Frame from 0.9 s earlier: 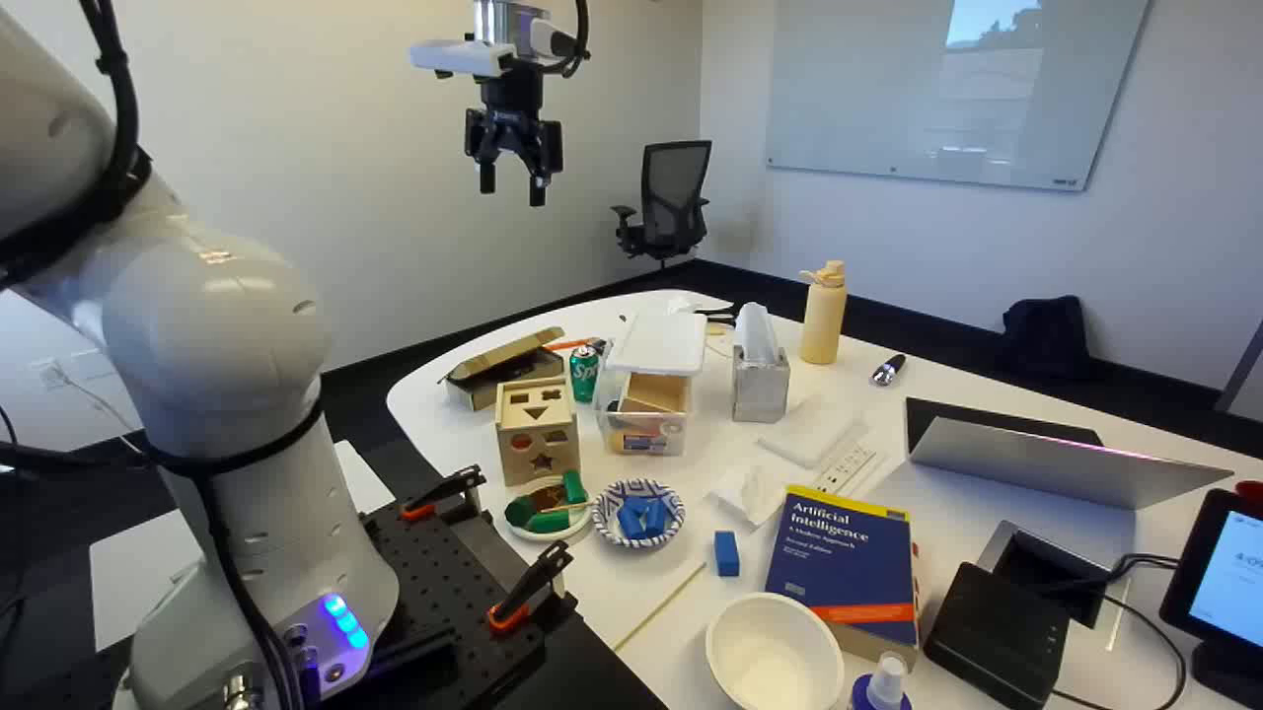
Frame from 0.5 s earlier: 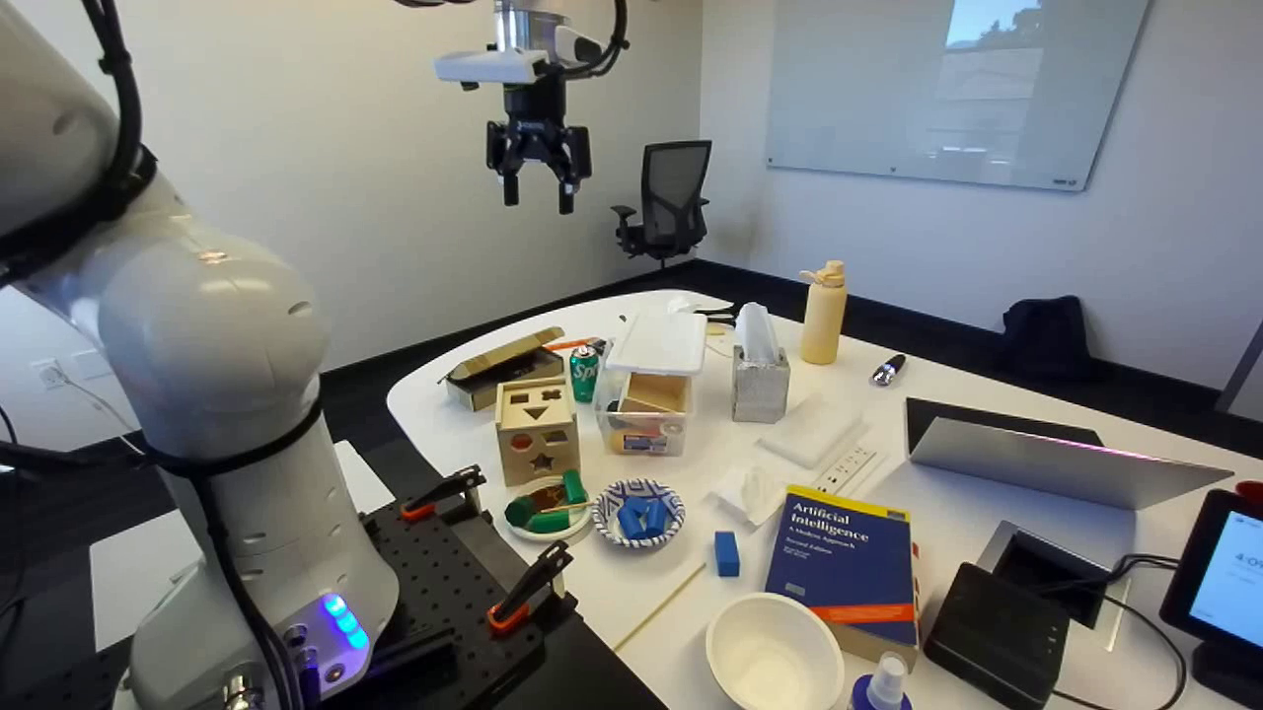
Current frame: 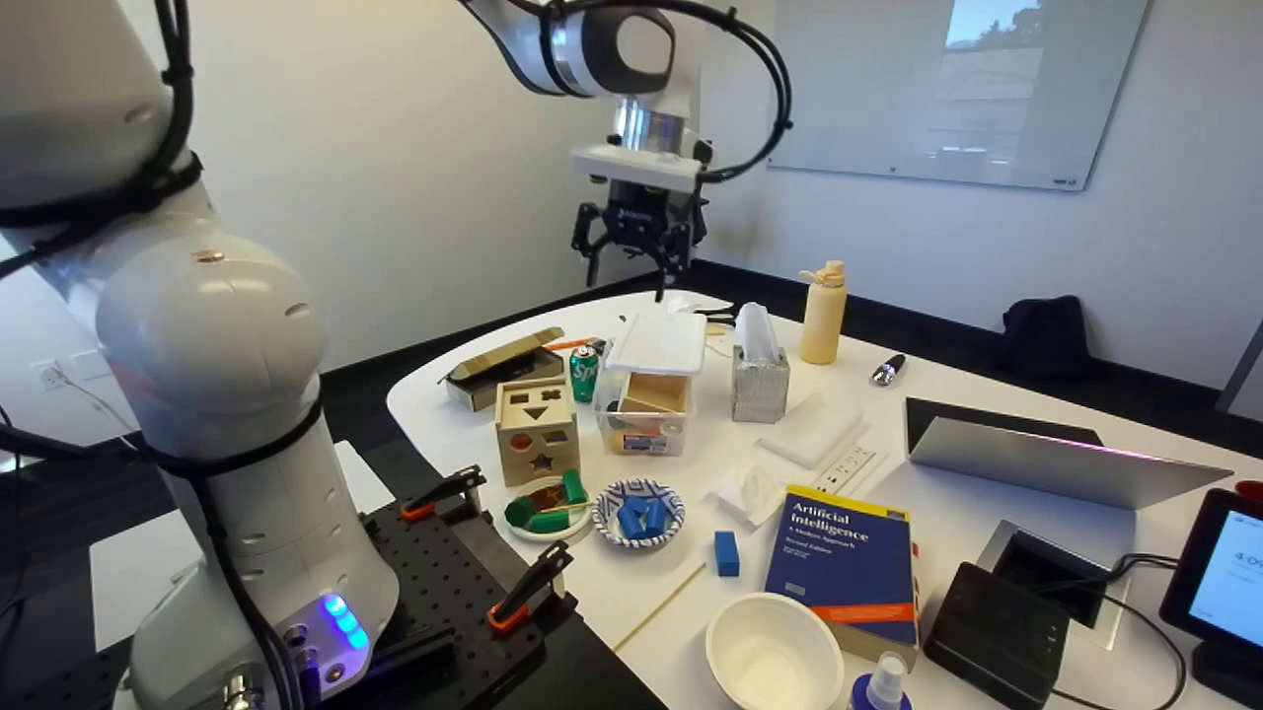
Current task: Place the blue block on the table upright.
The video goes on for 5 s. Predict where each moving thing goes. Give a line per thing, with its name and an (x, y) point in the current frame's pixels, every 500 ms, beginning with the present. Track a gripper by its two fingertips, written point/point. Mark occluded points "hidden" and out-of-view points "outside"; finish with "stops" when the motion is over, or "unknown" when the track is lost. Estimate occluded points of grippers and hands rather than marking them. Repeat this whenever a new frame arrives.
gripper: (656, 298)/(594, 285) (729, 412)/(665, 391) (754, 476)/(692, 458) (761, 521)/(698, 506) (752, 535)/(690, 518) (739, 552)/(678, 537) (744, 557)/(685, 547) (752, 558)/(694, 551) (744, 562)/(709, 559) (740, 560)/(719, 559) (730, 539)/(709, 538)

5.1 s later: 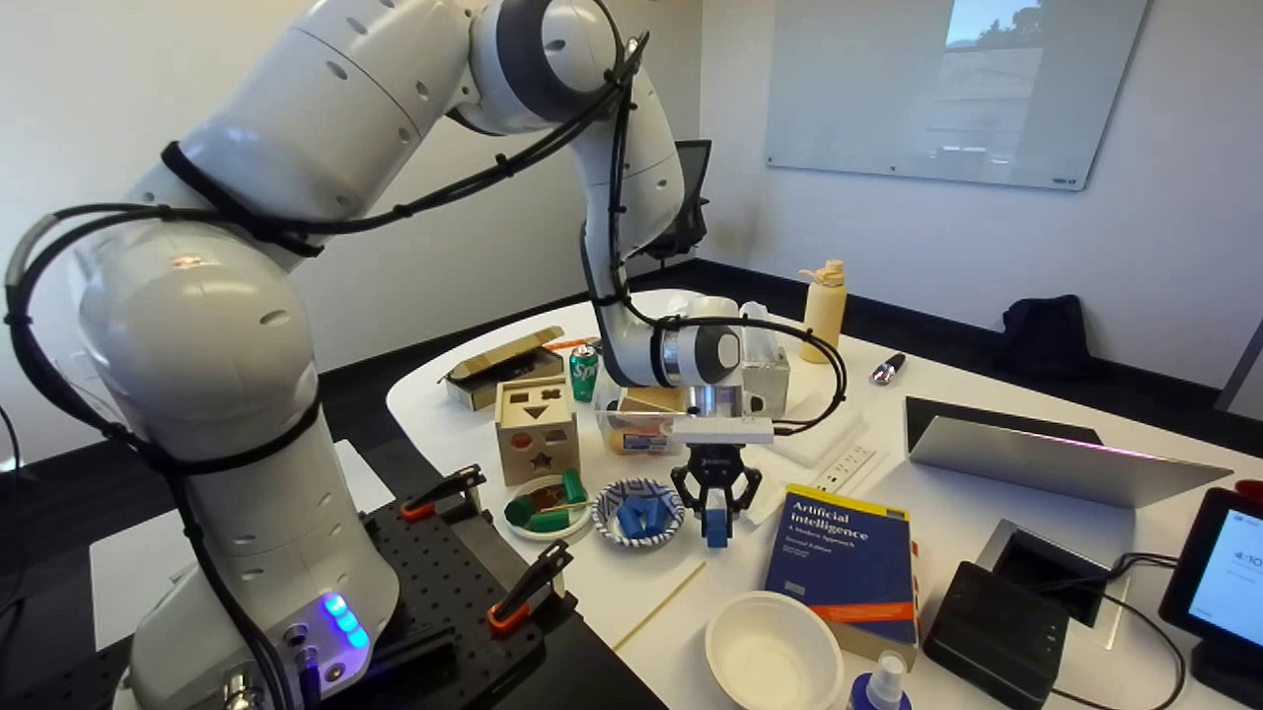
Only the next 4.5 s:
blue rectangular block: (716, 527) (718, 525) (723, 541) (724, 550) (723, 556) (722, 561) (714, 571) stops
gripper: (728, 535)/(707, 534) (730, 529)/(708, 530) (738, 549)/(716, 550) (735, 548)/(713, 548) (732, 552)/(709, 551) (734, 566)/(711, 564) (735, 564)/(707, 560) (752, 559)/(690, 552) (753, 554)/(690, 546) (764, 487)/(705, 477)

